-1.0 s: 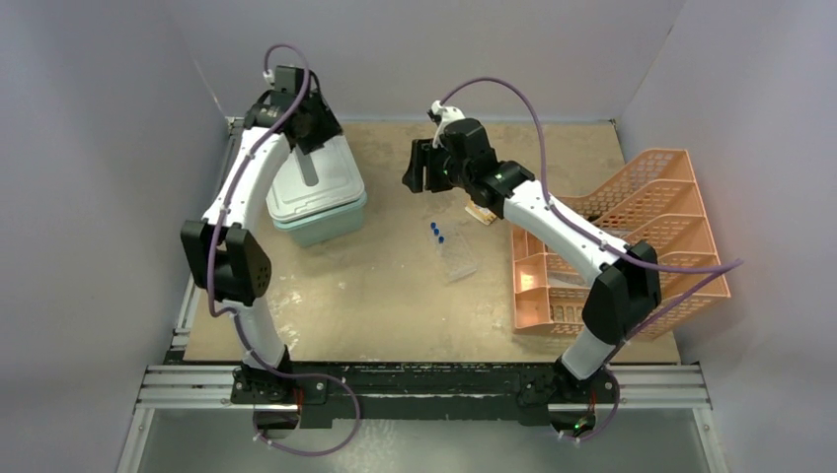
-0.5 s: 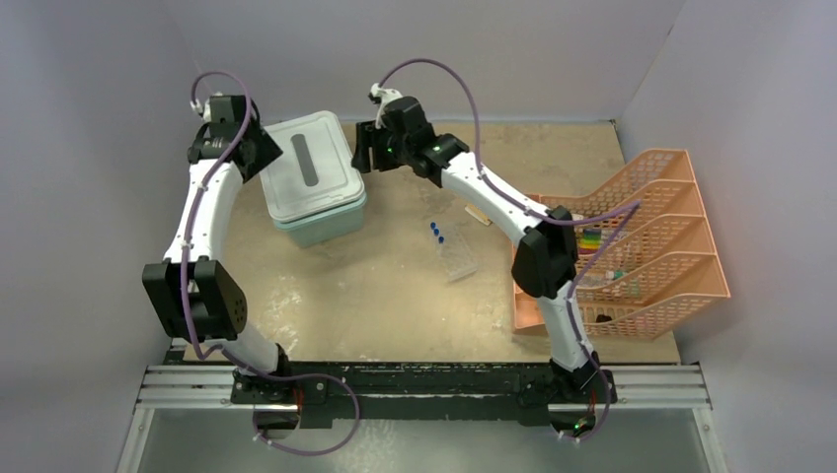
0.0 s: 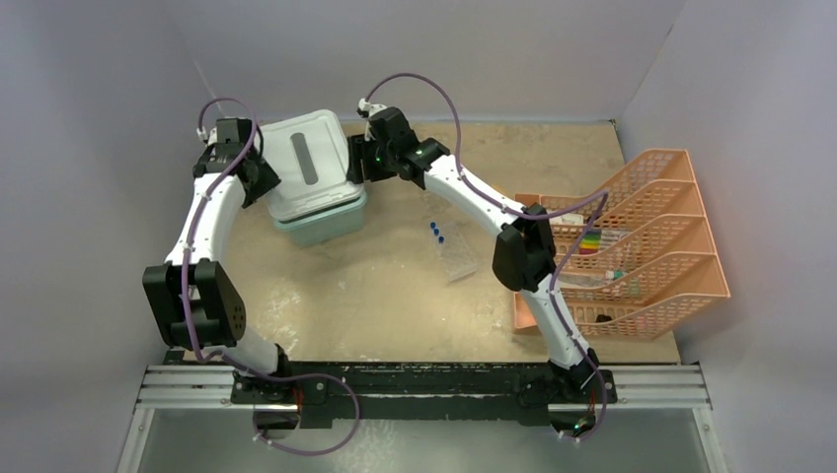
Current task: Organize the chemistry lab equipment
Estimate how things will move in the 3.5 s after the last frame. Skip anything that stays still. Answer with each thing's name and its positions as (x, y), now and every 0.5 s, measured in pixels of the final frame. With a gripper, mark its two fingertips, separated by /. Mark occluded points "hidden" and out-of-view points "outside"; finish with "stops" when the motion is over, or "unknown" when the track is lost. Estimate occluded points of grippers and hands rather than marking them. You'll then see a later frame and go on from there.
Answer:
robot's left gripper: (255, 197)/(271, 186) (259, 207)/(271, 198) (257, 212)/(272, 201) (251, 159)/(265, 149) (257, 156)/(266, 149) (247, 148)/(266, 136) (217, 159)/(249, 139) (202, 208)/(236, 183)
robot's right gripper: (349, 177)/(368, 173) (355, 192)/(373, 188) (354, 194)/(373, 190) (359, 180)/(380, 176) (364, 184)/(385, 180) (402, 169)/(429, 164) (479, 191)/(515, 188) (542, 181)/(590, 186)

